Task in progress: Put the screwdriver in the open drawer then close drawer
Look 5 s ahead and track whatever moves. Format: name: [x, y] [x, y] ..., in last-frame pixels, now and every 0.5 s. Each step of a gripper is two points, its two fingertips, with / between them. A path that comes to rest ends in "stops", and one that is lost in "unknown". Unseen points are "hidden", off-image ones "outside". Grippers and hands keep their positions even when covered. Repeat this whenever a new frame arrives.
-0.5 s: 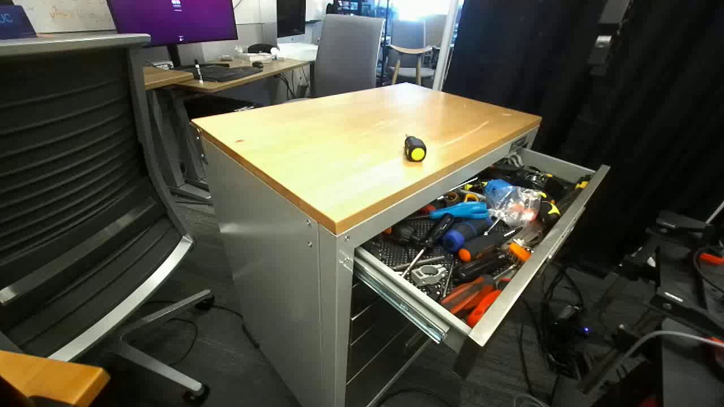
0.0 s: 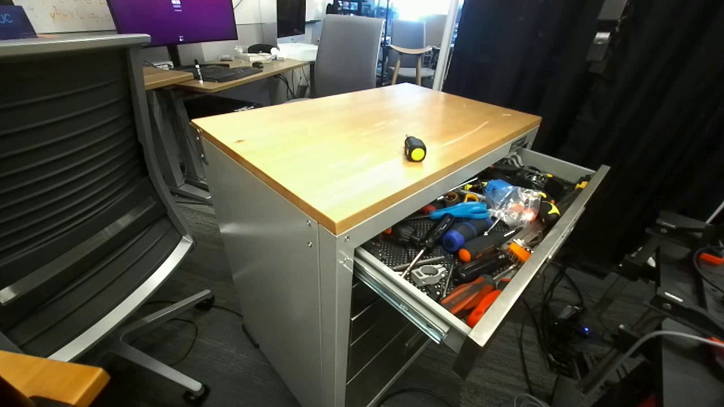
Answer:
stubby black and yellow screwdriver: [414, 148] [414, 148] [414, 148] [414, 148] [416, 148] [429, 148] [447, 151] [491, 177] [535, 202] [549, 210] [544, 204]
gripper: [596, 73]/[594, 64] [570, 84]/[561, 70] [490, 125]/[468, 117] [452, 139]/[415, 145] [433, 149]/[399, 154] [427, 146]/[410, 148] [446, 150]/[431, 151] [466, 153]/[453, 152] [532, 197]/[520, 199] [554, 212]/[544, 218] [548, 197]/[535, 212]

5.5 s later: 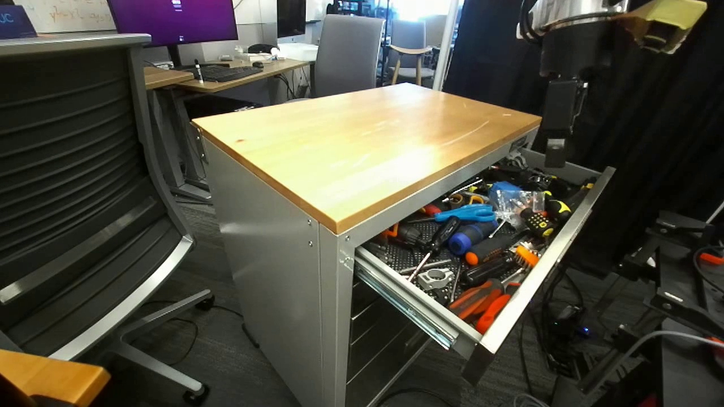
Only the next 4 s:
stubby black and yellow screwdriver: [543, 202] [543, 202] [536, 200] [517, 193] hidden hidden hidden hidden hidden
metal tool drawer with black front: [485, 243] [485, 243] [480, 241] [458, 228] [433, 213] [410, 200] [397, 193] stops
gripper: [562, 158]/[554, 168] [600, 203]/[584, 219] [589, 233]/[577, 245] [560, 222]/[558, 224] [529, 208]/[529, 208] [493, 194]/[493, 195] [472, 206]/[472, 206] [474, 198]/[469, 206] [523, 185]/[511, 205]

